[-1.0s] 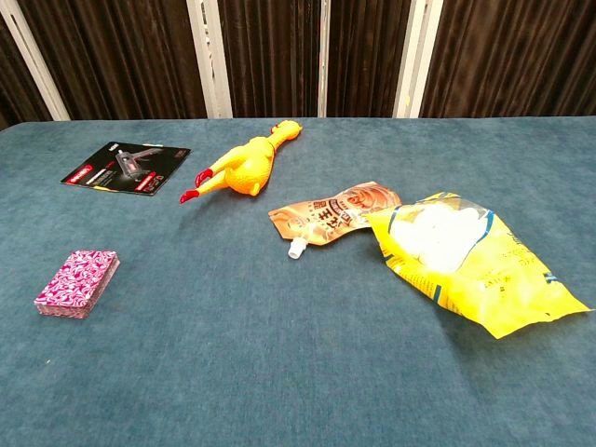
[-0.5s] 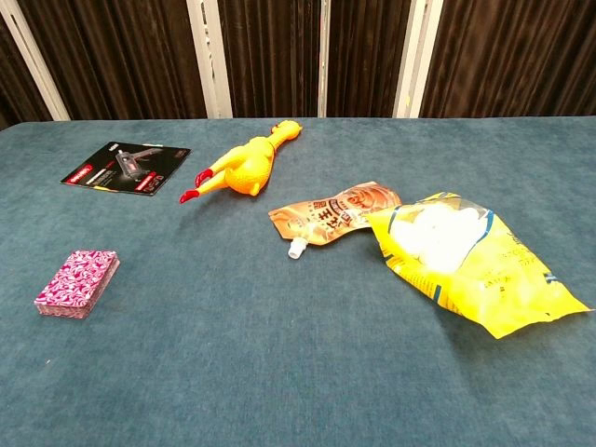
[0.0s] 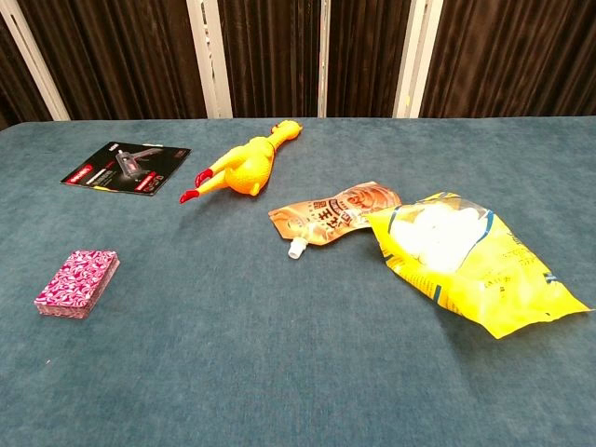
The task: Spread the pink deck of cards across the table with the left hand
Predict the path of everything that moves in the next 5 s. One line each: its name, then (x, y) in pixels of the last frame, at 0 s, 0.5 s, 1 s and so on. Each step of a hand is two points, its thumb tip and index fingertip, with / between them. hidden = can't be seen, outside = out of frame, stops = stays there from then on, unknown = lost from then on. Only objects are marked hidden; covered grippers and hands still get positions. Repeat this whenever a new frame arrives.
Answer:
pink deck of cards: (78, 283) (79, 283) (81, 281) (95, 270) (121, 266) (154, 281) (149, 289) (149, 289) (160, 284) (184, 281) (219, 284)
left robot hand: outside (13, 293)/(54, 227) (47, 305)/(88, 241) (78, 302)/(120, 237) (116, 296)/(157, 229) (150, 314)/(191, 250) (144, 323)/(185, 260) (126, 318)/(173, 249) (146, 313)/(186, 250) (181, 312)/(222, 246) (237, 318)/(277, 250)

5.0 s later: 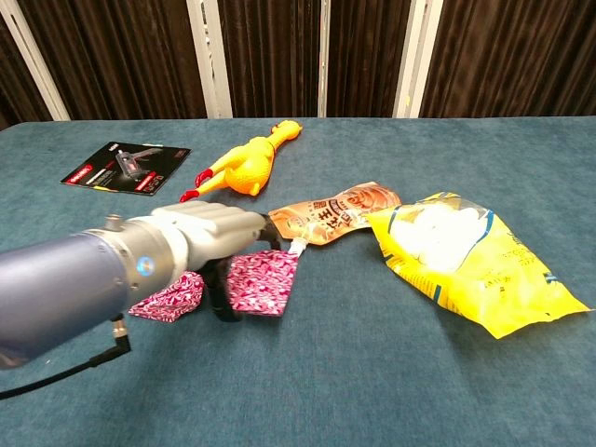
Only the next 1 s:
pink deck of cards: (219, 284) (214, 294) (197, 292)
left robot hand: (237, 318)/(277, 250) (249, 331)/(292, 246) (221, 303)/(268, 212)

